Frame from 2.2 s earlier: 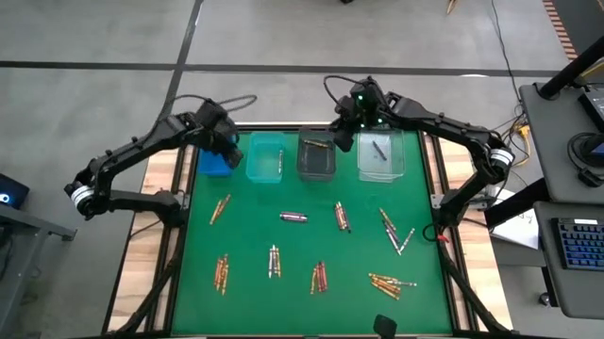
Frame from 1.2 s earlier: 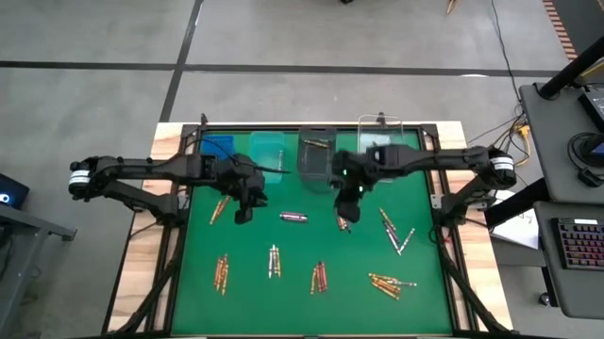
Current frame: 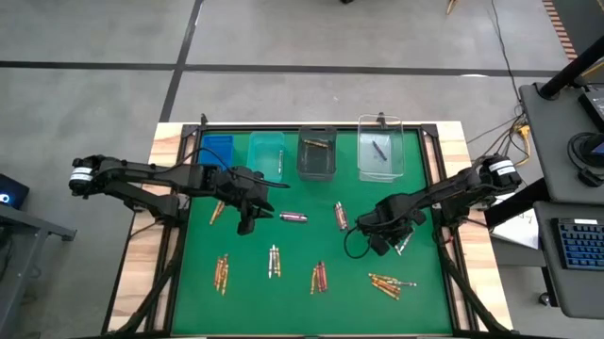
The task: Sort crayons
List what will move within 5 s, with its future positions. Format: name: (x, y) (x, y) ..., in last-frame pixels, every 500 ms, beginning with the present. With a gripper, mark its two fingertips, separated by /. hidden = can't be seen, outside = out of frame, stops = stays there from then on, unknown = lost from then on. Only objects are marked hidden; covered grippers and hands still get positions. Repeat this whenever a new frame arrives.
white crayon: (394, 242) (394, 242) (393, 242) (392, 242) (392, 242) (394, 240) hidden (312, 170) hidden hidden (269, 155)
robot's left gripper: (273, 212)/(273, 216) (274, 211)/(273, 216) (275, 208)/(274, 213) (275, 208)/(274, 213) (275, 208)/(275, 213) (277, 207)/(277, 212) (268, 196)/(267, 201) (256, 170)/(256, 176) (254, 159)/(255, 165) (252, 163)/(253, 168) (246, 173)/(248, 177)
robot's right gripper: (397, 242)/(400, 240) (393, 245)/(395, 243) (392, 244)/(395, 242) (393, 244)/(395, 242) (389, 244)/(391, 242) (388, 241)/(388, 241) (351, 217)/(351, 217) (302, 161)/(302, 161) (267, 140)/(267, 140) (266, 143)/(266, 143) (266, 148)/(268, 143)

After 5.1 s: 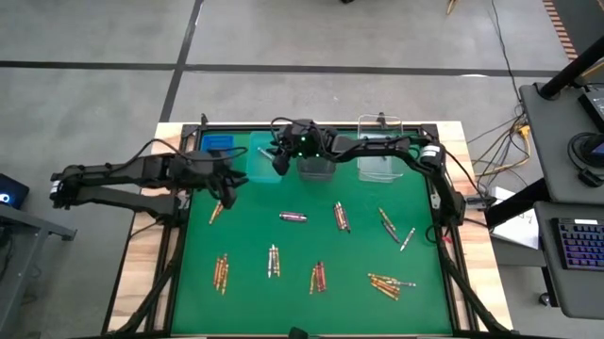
robot's left gripper: (245, 177)/(247, 180) (239, 191)/(242, 194) (233, 200)/(237, 202) (225, 197)/(229, 200) (224, 198)/(228, 201) (228, 199)/(228, 200) (237, 198)/(237, 198) (256, 194)/(256, 194) (264, 187)/(264, 187) (264, 174)/(264, 174) (218, 134)/(218, 134)
robot's right gripper: (267, 149)/(271, 143) (287, 166)/(289, 160) (286, 177)/(288, 171) (286, 177)/(288, 171) (287, 178)/(289, 172) (288, 179)/(289, 173) (296, 183)/(298, 178) (303, 196)/(304, 191) (301, 206)/(301, 200) (316, 200)/(316, 194) (317, 200)/(318, 194)

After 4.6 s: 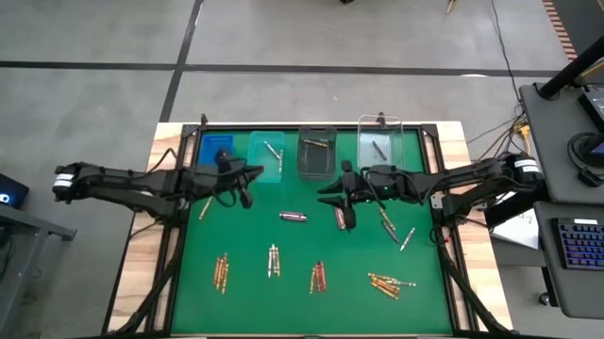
robot's left gripper: (261, 165)/(261, 165) (215, 134)/(215, 134) (215, 142)/(215, 143) (214, 141)/(216, 142) (225, 146)/(228, 147) (245, 155)/(247, 156) (252, 157)/(254, 159) stops
robot's right gripper: (317, 199)/(317, 194) (317, 199)/(318, 193) (318, 198)/(318, 192) (318, 198)/(318, 193) (318, 198)/(318, 193) (320, 201)/(321, 197) (351, 223)/(354, 220) (385, 235)/(390, 233) (392, 239)/(397, 237) stops

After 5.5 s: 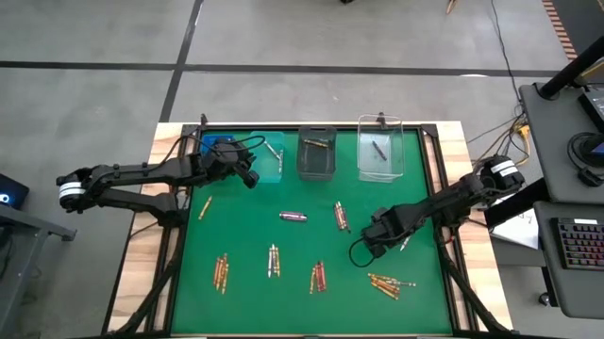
robot's left gripper: (254, 155)/(255, 157) (255, 154)/(257, 155) (255, 153)/(257, 155) (255, 153)/(257, 155) (255, 154)/(257, 155) (254, 154)/(256, 156) (243, 172)/(244, 174) (217, 190)/(219, 191) (209, 196)/(213, 197) (206, 199)/(212, 202) (207, 201)/(212, 204)
robot's right gripper: (389, 241)/(390, 241) (350, 227)/(350, 227) (342, 165)/(342, 165) (381, 139)/(381, 139) (381, 149)/(382, 149) (375, 146)/(379, 144) (368, 141)/(374, 138) (344, 141)/(349, 136) (337, 148)/(341, 143) stops

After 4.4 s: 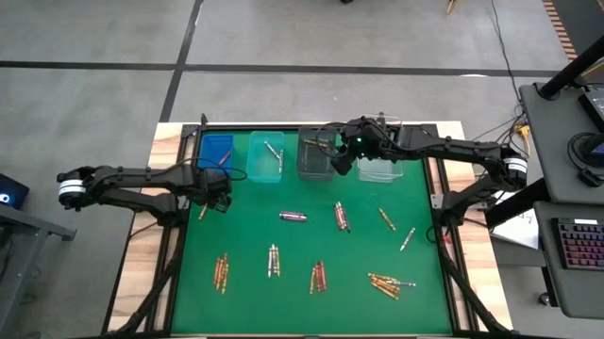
yellow crayon: (205, 208) (205, 208) (206, 209) (218, 202) (249, 189) (284, 175) (288, 177) (288, 176) hidden hidden hidden
robot's left gripper: (206, 199)/(212, 202) (206, 201)/(212, 203) (210, 202)/(212, 203) (221, 195)/(221, 195) (268, 178)/(268, 178) (285, 175)/(285, 175) (289, 177)/(289, 177) (287, 174)/(289, 178) (269, 168)/(271, 173) (259, 163)/(261, 168) (262, 165)/(264, 170)
robot's right gripper: (337, 148)/(341, 143) (336, 148)/(341, 142) (337, 148)/(341, 143) (337, 153)/(341, 147) (309, 180)/(310, 174) (290, 188)/(291, 179) (283, 185)/(284, 179) (285, 182)/(285, 182) (307, 156)/(307, 156) (320, 143)/(320, 142) (320, 140)/(322, 136)

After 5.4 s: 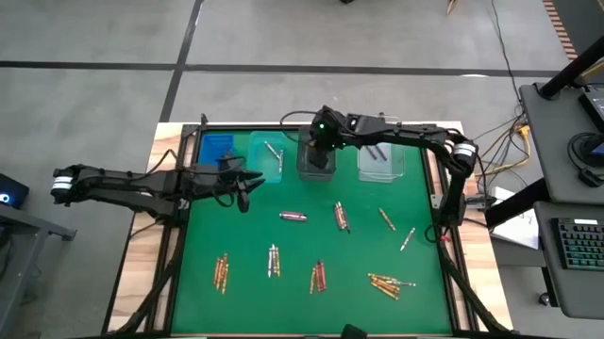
robot's left gripper: (262, 177)/(264, 181) (265, 214)/(267, 218) (257, 249)/(260, 251) (231, 274)/(234, 276) (214, 267)/(216, 269) (217, 261)/(219, 262) (218, 261)/(223, 264) (211, 259)/(219, 263) (212, 260)/(219, 264) (211, 260)/(218, 263) (215, 260)/(215, 260)
robot's right gripper: (314, 145)/(316, 141) (308, 173)/(309, 169) (315, 198)/(315, 194) (320, 207)/(320, 203) (328, 222)/(328, 218) (328, 227)/(328, 224) stops

